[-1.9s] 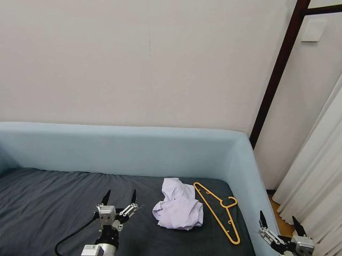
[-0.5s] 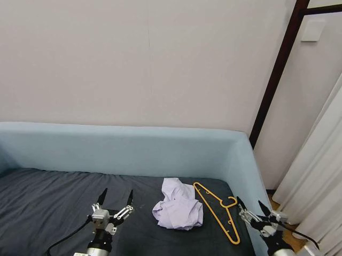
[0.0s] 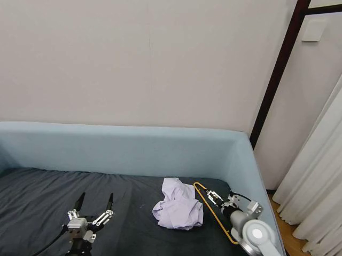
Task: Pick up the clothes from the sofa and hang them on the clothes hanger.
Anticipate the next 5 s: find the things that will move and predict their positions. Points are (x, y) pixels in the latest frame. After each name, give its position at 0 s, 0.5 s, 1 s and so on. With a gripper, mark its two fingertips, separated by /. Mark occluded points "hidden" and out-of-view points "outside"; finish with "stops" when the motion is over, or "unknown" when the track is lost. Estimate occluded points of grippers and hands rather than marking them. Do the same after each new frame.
lavender shirt: (178, 207) (178, 207) (178, 207) (178, 206) (182, 200) (191, 183) (207, 171) (220, 170) (212, 171) (189, 160) (162, 163)
robot's left gripper: (84, 195)/(110, 195) (65, 198)/(93, 195) (63, 199)/(92, 196) (65, 199)/(93, 196) (71, 197)/(99, 194) (74, 194)/(101, 192) (75, 194)/(102, 192) (74, 194)/(101, 191) (73, 193)/(100, 191) (66, 192)/(94, 189) (61, 195)/(89, 190)
robot's right gripper: (217, 203)/(206, 190) (204, 208)/(194, 195) (203, 207)/(197, 200) (198, 201)/(197, 201) (203, 186)/(203, 186) (204, 152)/(204, 152) (221, 116)/(221, 116) (240, 90)/(240, 90) (241, 85)/(241, 85) (195, 78)/(195, 78) (180, 82)/(180, 82)

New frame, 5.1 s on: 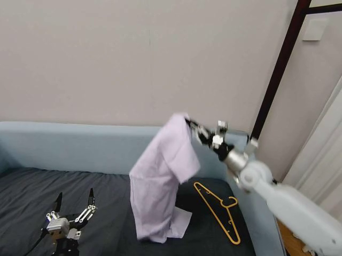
lavender shirt: (160, 180) (170, 221) (173, 222) (173, 222) (173, 222) (173, 220) (171, 215) (171, 202) (174, 157) (176, 163) (182, 214)
robot's left gripper: (62, 195)/(90, 190) (72, 194)/(99, 191) (75, 194)/(101, 191) (71, 196)/(99, 193) (65, 198)/(93, 194) (67, 198)/(94, 193) (71, 197)/(97, 193) (71, 197)/(98, 193) (65, 196)/(93, 192) (67, 198)/(94, 194) (75, 198)/(102, 194)
robot's right gripper: (187, 118)/(186, 118) (204, 202)/(203, 203) (232, 222)/(220, 223) (218, 194)/(202, 185) (210, 196)/(194, 189) (207, 204)/(196, 202) (201, 201)/(199, 201) (191, 161)/(191, 161) (180, 92)/(180, 92) (180, 126)/(180, 126) (201, 207)/(201, 207)

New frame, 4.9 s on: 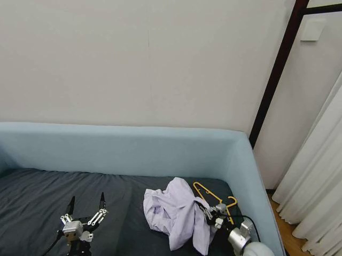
lavender shirt: (180, 214) (189, 216) (194, 219) (194, 219) (194, 219) (194, 219) (195, 220) (195, 220) (190, 208) (177, 180) (170, 159)
robot's left gripper: (75, 198)/(101, 194) (77, 197)/(103, 194) (77, 197)/(103, 193) (73, 198)/(100, 195) (65, 201)/(93, 197) (65, 203)/(93, 198) (69, 202)/(96, 197) (70, 201)/(96, 197) (71, 201)/(97, 196) (69, 198)/(96, 194) (65, 197)/(92, 192)
robot's right gripper: (197, 199)/(197, 199) (237, 206)/(229, 208) (242, 221)/(222, 225) (220, 200)/(200, 200) (210, 197)/(192, 200) (207, 205)/(191, 208) (207, 205)/(197, 207) (203, 206)/(202, 207) (200, 194)/(200, 194) (187, 132)/(187, 132) (174, 79)/(174, 79)

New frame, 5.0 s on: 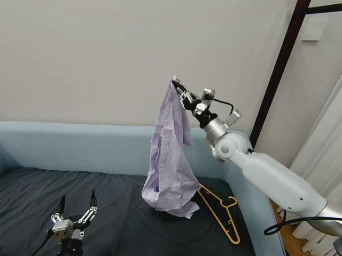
lavender shirt: (170, 159) (165, 155) (163, 159) (161, 163) (158, 167) (156, 171) (154, 170) (153, 162) (152, 154) (151, 146) (149, 137)
robot's left gripper: (65, 197)/(92, 192) (94, 185)/(116, 185) (115, 179)/(135, 182) (125, 178)/(143, 180) (129, 176)/(138, 176) (133, 177)/(133, 177) (112, 158)/(112, 158) (84, 88)/(84, 88) (97, 110)/(97, 110) (102, 122)/(102, 122) (101, 89)/(102, 89)
robot's right gripper: (174, 79)/(174, 79) (162, 75)/(162, 75) (161, 81)/(161, 81) (157, 84)/(157, 84) (151, 87)/(151, 87) (151, 87)/(151, 87) (168, 91)/(168, 91) (181, 77)/(181, 77) (180, 68)/(180, 68) (178, 79)/(178, 79) (181, 60)/(181, 60)

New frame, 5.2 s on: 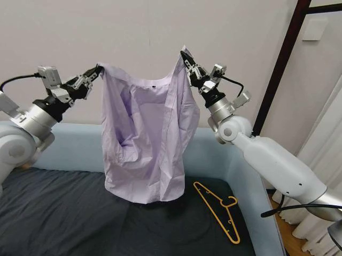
lavender shirt: (149, 133) (152, 142) (162, 147) (155, 144) (149, 147) (147, 150) (159, 149) (154, 174) (147, 190) stops
robot's left gripper: (100, 66)/(100, 66) (118, 85)/(119, 85) (107, 114)/(107, 114) (104, 118)/(104, 118) (93, 90)/(93, 90) (94, 102)/(94, 102) (105, 102)/(105, 102) (116, 126)/(116, 126) (124, 132)/(124, 132) (121, 131)/(121, 130) (118, 129)/(118, 129)
robot's right gripper: (183, 52)/(183, 52) (192, 43)/(192, 43) (186, 48)/(186, 48) (192, 51)/(192, 51) (193, 51)/(193, 51) (192, 59)/(192, 59) (195, 72)/(195, 72) (203, 137)/(201, 138) (219, 198)/(209, 198) (231, 207)/(216, 208) (234, 212)/(224, 212)

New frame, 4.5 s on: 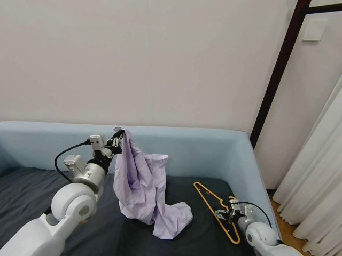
orange clothes hanger: (218, 211) (217, 211) (217, 210) (216, 210) (216, 210) (216, 210) (216, 210) (216, 211) (210, 202) (203, 191) (196, 179)
robot's right gripper: (231, 207)/(216, 208) (234, 212)/(224, 212) (228, 213)/(226, 213) (228, 210)/(228, 210) (228, 213)/(227, 213) (226, 214)/(226, 214) (231, 214)/(224, 214) (229, 216)/(228, 216) (228, 183)/(227, 183) (230, 167)/(229, 167) (220, 176)/(219, 177)

